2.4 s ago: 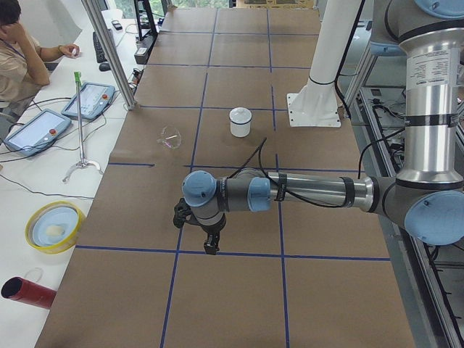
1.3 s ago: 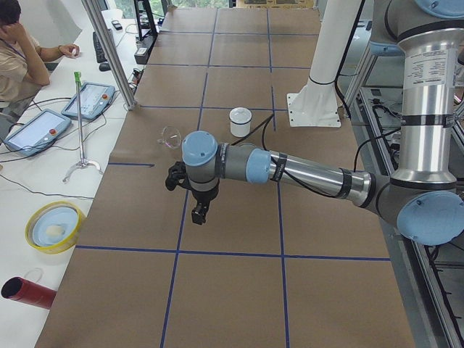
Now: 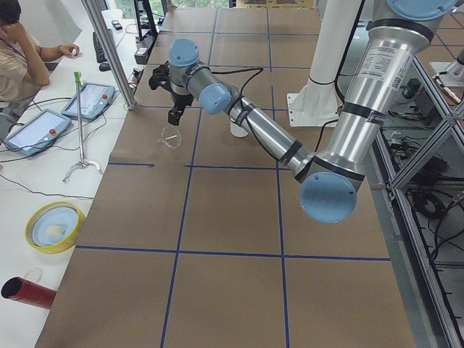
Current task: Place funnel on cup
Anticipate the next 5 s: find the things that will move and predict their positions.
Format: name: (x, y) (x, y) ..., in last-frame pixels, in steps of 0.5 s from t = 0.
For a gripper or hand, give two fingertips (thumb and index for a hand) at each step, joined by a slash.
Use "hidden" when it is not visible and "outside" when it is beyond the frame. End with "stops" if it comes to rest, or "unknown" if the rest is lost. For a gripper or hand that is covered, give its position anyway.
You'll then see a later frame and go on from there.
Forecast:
white round lid: (240, 115) (240, 115) (240, 115) (240, 115) (240, 115) (240, 115) (240, 115) (240, 115) (239, 116) (234, 122) (229, 128)
human hand on the left: (4, 29)/(9, 23) (4, 29)/(9, 23) (4, 29)/(9, 23) (6, 29)/(9, 23) (9, 28)/(11, 21) (12, 28)/(13, 20) stops
human hand on the right: (73, 57)/(78, 53) (73, 57)/(78, 53) (73, 57)/(78, 53) (73, 57)/(78, 53) (73, 57)/(78, 53) (73, 57)/(78, 53) (75, 53)/(80, 48) (82, 43)/(87, 37) (87, 33)/(92, 27) (89, 31)/(94, 25) (90, 28)/(95, 24)
robot's left gripper: (205, 109)/(210, 91) (223, 105)/(224, 90) (235, 112)/(234, 100) (238, 114)/(237, 102) (238, 115)/(237, 103) (238, 116)/(237, 105) (238, 116)/(237, 107) (239, 116)/(239, 107) (241, 115)/(241, 109) (240, 108)/(240, 104) (229, 119)/(231, 114)

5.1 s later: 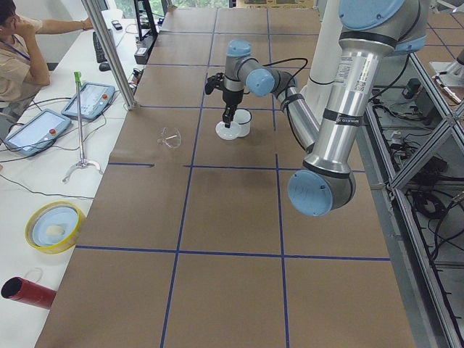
white round lid: (228, 130) (232, 140) (236, 150) stops
clear funnel: (170, 137) (170, 137) (170, 137) (170, 137) (170, 137) (170, 137) (170, 137) (170, 137) (168, 138) (167, 137) (168, 126)
human hand on the left: (14, 25)/(14, 17) (14, 25)/(14, 17) (13, 25)/(13, 17) (11, 26)/(12, 17) (8, 27)/(11, 17) (9, 29)/(15, 20) (7, 25)/(13, 15) stops
human hand on the right: (91, 28)/(96, 23) (86, 22)/(90, 17) (82, 16)/(85, 10) (65, 18)/(66, 11) (45, 21)/(44, 13) (42, 26)/(40, 19) (36, 21)/(33, 13) (31, 16)/(27, 7) (37, 21)/(33, 14) (41, 26)/(38, 19) (35, 20)/(31, 13)
robot's left gripper: (228, 127)/(231, 122) (223, 145)/(225, 140) (235, 152)/(237, 146) (237, 152)/(240, 146) (231, 146)/(235, 132) (213, 123)/(210, 106) (195, 124)/(186, 108) (180, 131)/(168, 116) (169, 134)/(157, 121) (163, 131)/(159, 127) (159, 129)/(159, 128)

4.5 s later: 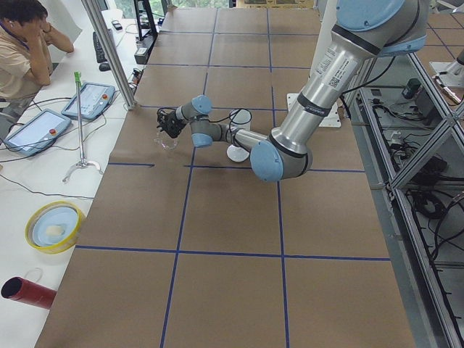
clear funnel: (167, 138) (168, 127) (170, 116) (183, 104) (209, 93) (229, 86) (234, 95) (238, 103) (241, 109) (241, 112) (241, 114)
human hand on the left: (7, 28)/(15, 21) (6, 25)/(12, 17) (4, 22)/(9, 12) stops
human hand on the right: (41, 26)/(38, 20) (36, 21)/(32, 14) (30, 16)/(25, 7) stops
robot's left gripper: (164, 132)/(158, 126) (159, 129)/(159, 129) (161, 111)/(161, 111) (181, 82)/(180, 81) (205, 69)/(205, 69) (228, 79)/(228, 79) (233, 88)/(233, 88) (236, 94)/(236, 94) (238, 103)/(238, 102) (239, 105)/(239, 105) (238, 107)/(238, 107)

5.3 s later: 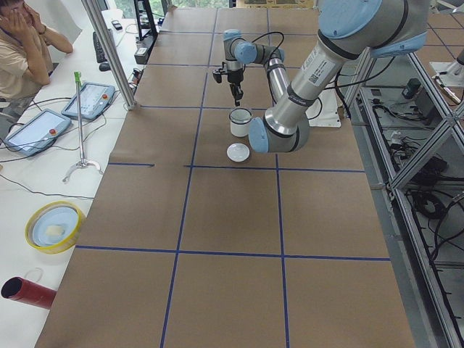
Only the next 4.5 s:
robot's left gripper: (239, 107)/(238, 107) (240, 108)/(237, 102) (226, 110)/(228, 97) (194, 160)/(204, 144) (193, 237)/(203, 214) (212, 265)/(220, 238) stops

